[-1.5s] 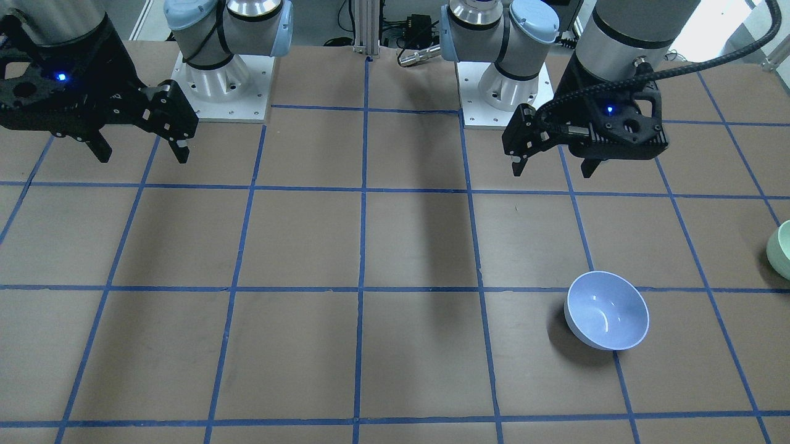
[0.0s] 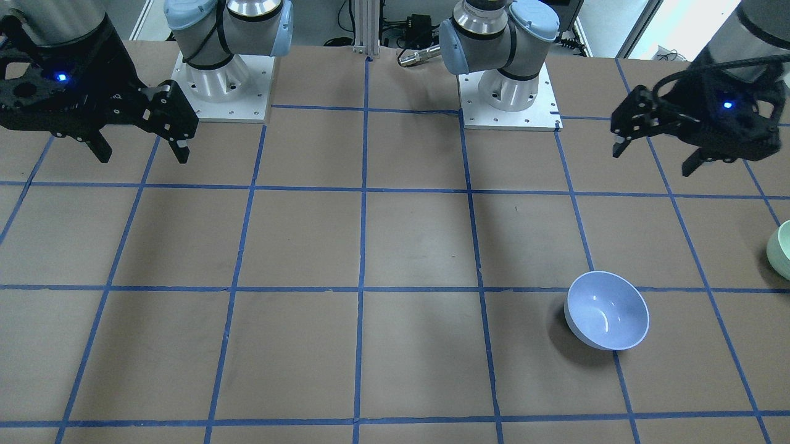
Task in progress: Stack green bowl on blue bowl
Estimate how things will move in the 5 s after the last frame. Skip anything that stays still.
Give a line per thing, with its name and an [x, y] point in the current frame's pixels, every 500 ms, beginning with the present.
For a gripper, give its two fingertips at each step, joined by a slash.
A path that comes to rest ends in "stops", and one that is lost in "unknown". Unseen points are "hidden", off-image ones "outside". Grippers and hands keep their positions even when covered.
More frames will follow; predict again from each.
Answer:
robot's left gripper: [678, 172]/[615, 155] [786, 190]/[731, 161] outside/[787, 187] outside outside/[788, 209] outside/[776, 215] [787, 243]/[779, 227] outside/[789, 229] outside outside [718, 247]/[716, 244]

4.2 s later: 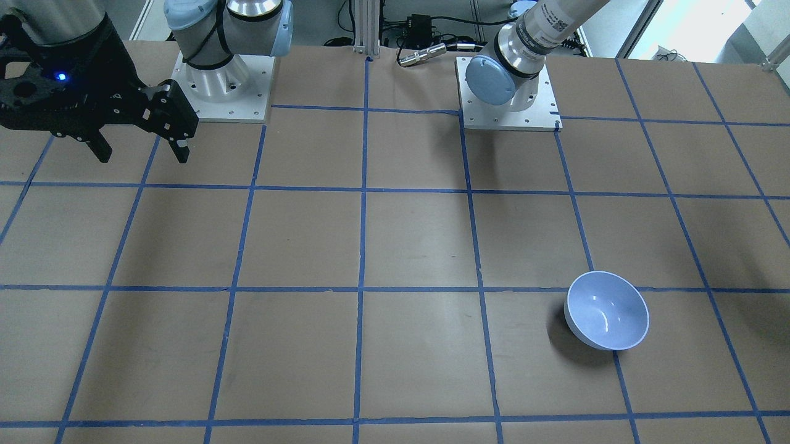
green bowl: hidden hidden [674, 297] [658, 300] [625, 305] [611, 307] stops
robot's left gripper: outside outside [682, 251]/[681, 249] [626, 267]/[625, 265] [608, 271]/[606, 268] [625, 283]/[607, 251] [656, 239]/[619, 197] [648, 197]/[594, 162] [594, 184]/[532, 159] [565, 171]/[502, 162] [561, 155]/[499, 151]

